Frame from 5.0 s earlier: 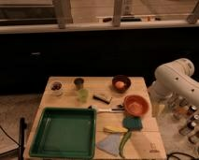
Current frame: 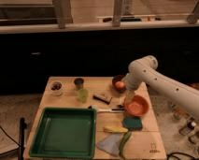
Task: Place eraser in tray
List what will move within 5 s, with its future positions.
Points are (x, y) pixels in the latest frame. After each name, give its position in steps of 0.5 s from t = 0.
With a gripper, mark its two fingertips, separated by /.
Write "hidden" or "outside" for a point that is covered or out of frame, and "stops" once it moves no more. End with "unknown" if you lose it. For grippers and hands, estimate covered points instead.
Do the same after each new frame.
black and white eraser: (103, 99) (103, 99) (103, 99) (103, 99) (103, 99) (103, 99) (103, 99) (103, 99) (102, 98) (101, 98) (99, 97)
robot's right gripper: (127, 102)/(123, 83) (123, 102)/(119, 84) (120, 102)/(115, 84) (117, 103)/(112, 85) (115, 104)/(110, 87) (114, 104)/(109, 88) (113, 104)/(108, 88) (111, 105)/(106, 89) (109, 105)/(104, 90) (106, 105)/(102, 92) (103, 100)/(102, 97)

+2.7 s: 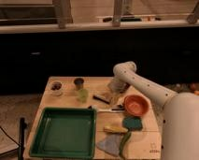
black and white eraser: (103, 99) (103, 99) (103, 99) (102, 98) (99, 97) (98, 98) (96, 98) (95, 99) (93, 100) (91, 100) (89, 101)
robot's right gripper: (113, 104)/(108, 88) (112, 104)/(108, 89) (110, 105)/(105, 89) (108, 106)/(103, 90) (104, 103)/(102, 94) (103, 99)/(102, 98) (106, 95)/(105, 94) (107, 93)/(107, 92) (104, 91)/(104, 90) (101, 90)/(101, 89) (104, 92)/(103, 91)

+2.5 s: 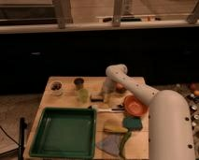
black and white eraser: (98, 98) (96, 98) (95, 99) (93, 100) (91, 100) (89, 101) (87, 101) (86, 102) (84, 103) (82, 103) (81, 104)
robot's right gripper: (103, 99)/(102, 98) (106, 95)/(105, 94) (107, 93)/(107, 92) (104, 91)/(104, 90) (101, 90)/(101, 89) (104, 92)/(103, 91) (102, 93)/(102, 92) (99, 96)/(98, 95) (94, 99)/(93, 98) (89, 101)/(89, 100) (86, 104)/(85, 103)

